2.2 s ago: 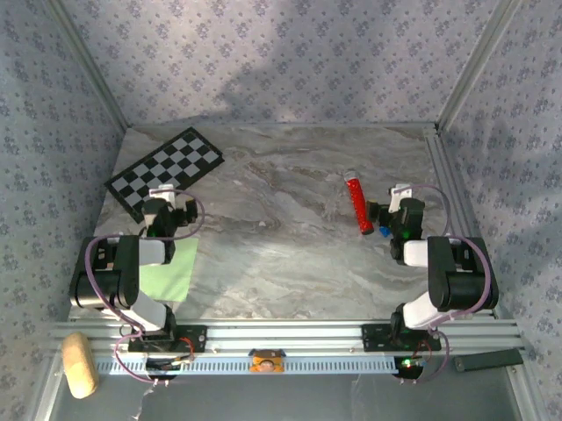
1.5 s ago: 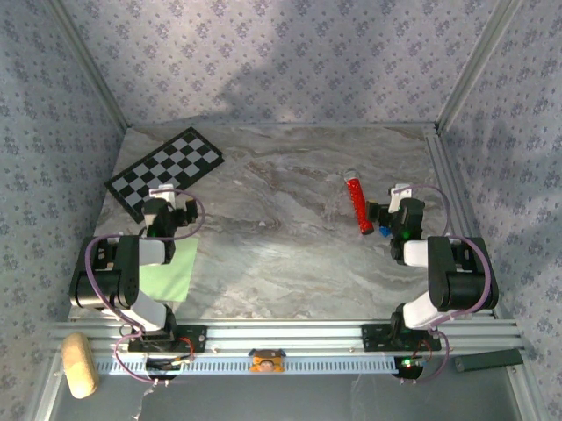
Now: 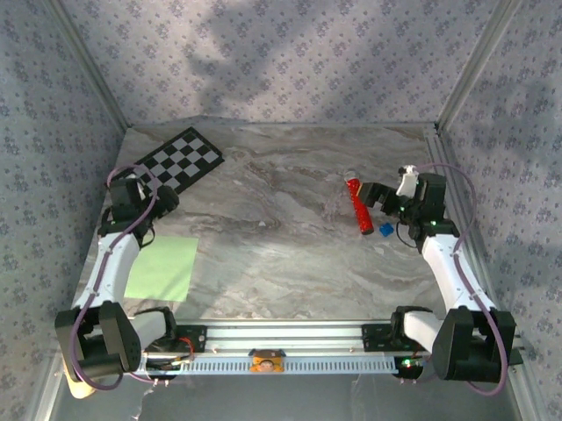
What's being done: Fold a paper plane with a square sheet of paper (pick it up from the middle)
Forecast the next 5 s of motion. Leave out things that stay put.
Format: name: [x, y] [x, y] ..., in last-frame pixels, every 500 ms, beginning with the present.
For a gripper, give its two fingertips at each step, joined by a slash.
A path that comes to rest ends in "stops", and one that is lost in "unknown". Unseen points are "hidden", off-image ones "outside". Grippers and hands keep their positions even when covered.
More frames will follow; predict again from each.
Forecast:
light green square paper: [162, 268] [162, 268] [188, 259] [215, 251] [228, 246] [228, 246] [232, 247] [243, 244] [258, 238] stops
robot's left gripper: [143, 213]/[169, 196] [167, 253]/[189, 232] [182, 259]/[205, 239] [232, 243]/[253, 224] [234, 226]/[261, 212] [226, 233]/[254, 229] [233, 247]/[261, 243] [248, 247]/[275, 236] [265, 236]/[291, 225] [260, 225]/[289, 217] [233, 221]/[259, 213]
robot's right gripper: [361, 189]/[384, 196] [318, 198]/[340, 202] [302, 204]/[326, 207] [309, 210]/[335, 216] [317, 203]/[340, 212] [302, 212]/[324, 221] [302, 210]/[324, 219] [306, 208]/[330, 218] [325, 207]/[349, 221] [331, 201]/[354, 217] [322, 205]/[344, 216]

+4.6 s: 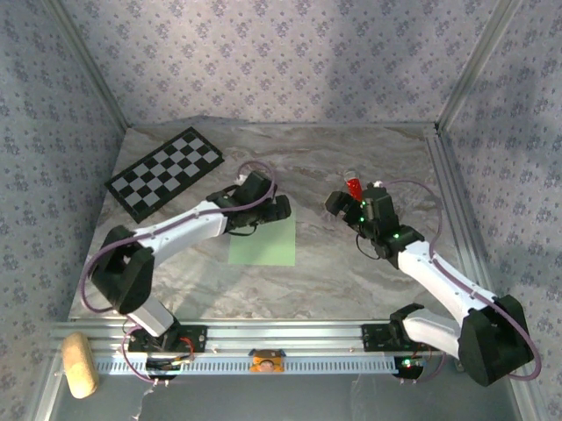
light green square paper: [263, 236] [263, 236] [263, 236] [263, 236] [263, 236] [263, 236] [263, 236] [266, 235] [271, 234] [282, 225] [292, 222]
robot's left gripper: [253, 216]/[282, 208] [234, 223]/[261, 216] [246, 227]/[273, 224] [247, 231]/[274, 230] [247, 231]/[276, 231] [247, 235]/[275, 235] [248, 235]/[276, 236] [251, 235]/[275, 235] [256, 233]/[271, 233] [266, 224]/[277, 220] [286, 221]/[294, 215]
robot's right gripper: [332, 200]/[355, 215] [319, 206]/[341, 217] [314, 209]/[336, 220] [313, 212]/[336, 223] [315, 212]/[337, 223] [315, 213]/[337, 224] [316, 212]/[338, 224] [316, 213]/[339, 224] [320, 214]/[340, 224] [325, 207]/[344, 219] [324, 204]/[342, 215]

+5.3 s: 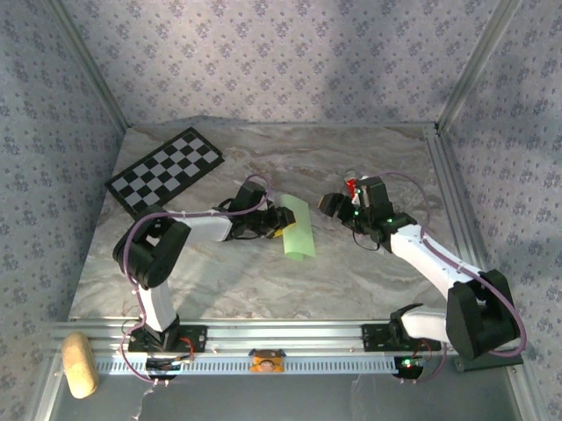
light green square paper: [297, 227] [291, 232] [285, 234] [281, 235] stops
robot's left gripper: [287, 228]/[295, 222] [278, 235]/[290, 229] [267, 235]/[283, 230] [263, 237]/[278, 234] stops
robot's right gripper: [323, 205]/[341, 215] [320, 208]/[338, 219] [318, 211]/[336, 222] [313, 214]/[331, 224] stops

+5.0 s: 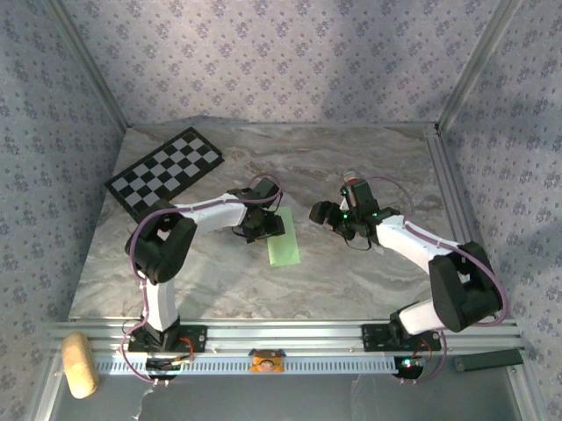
robot's left gripper: [260, 239]/[277, 234] [260, 239]/[277, 234] [260, 239]/[277, 234] [260, 239]/[277, 235] [260, 240]/[277, 235] [253, 237]/[276, 230] [276, 220]/[276, 220] [277, 233]/[277, 233] [272, 239]/[272, 239] [277, 236]/[277, 236] [272, 249]/[272, 249]
robot's right gripper: [312, 216]/[331, 227] [308, 220]/[318, 226] [291, 224]/[291, 224] [287, 231]/[287, 231] [288, 235]/[288, 235] stops

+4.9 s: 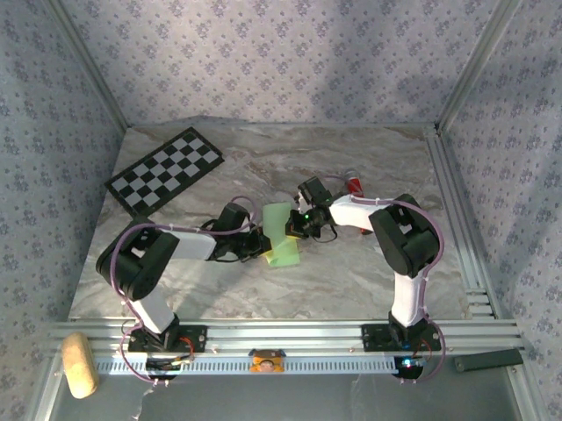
robot's left gripper: [272, 249]/[272, 249] [275, 248]/[275, 248] [273, 259]/[273, 259] [275, 256]/[275, 256] [273, 266]/[273, 266] [268, 252]/[268, 252] [274, 229]/[274, 229] [272, 233]/[272, 233] [272, 224]/[272, 224] [270, 225]/[270, 225] [271, 218]/[271, 218]

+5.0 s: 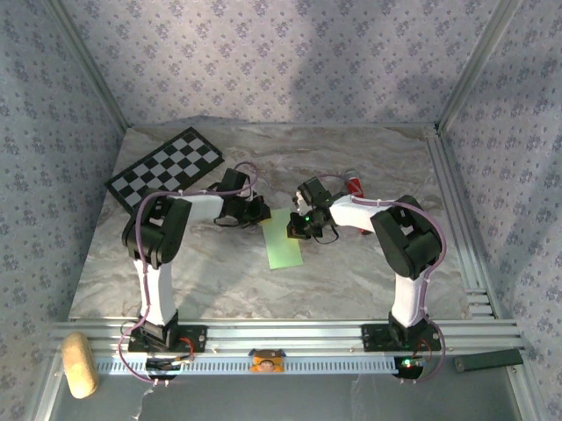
robot's left gripper: [271, 218]/[271, 218] [270, 216]/[270, 216] [264, 212]/[264, 212] [262, 210]/[262, 210] [254, 199]/[254, 199] [276, 230]/[276, 230] [271, 242]/[271, 242] [270, 237]/[270, 237] [270, 238]/[270, 238] [272, 230]/[272, 230] [276, 256]/[276, 256]

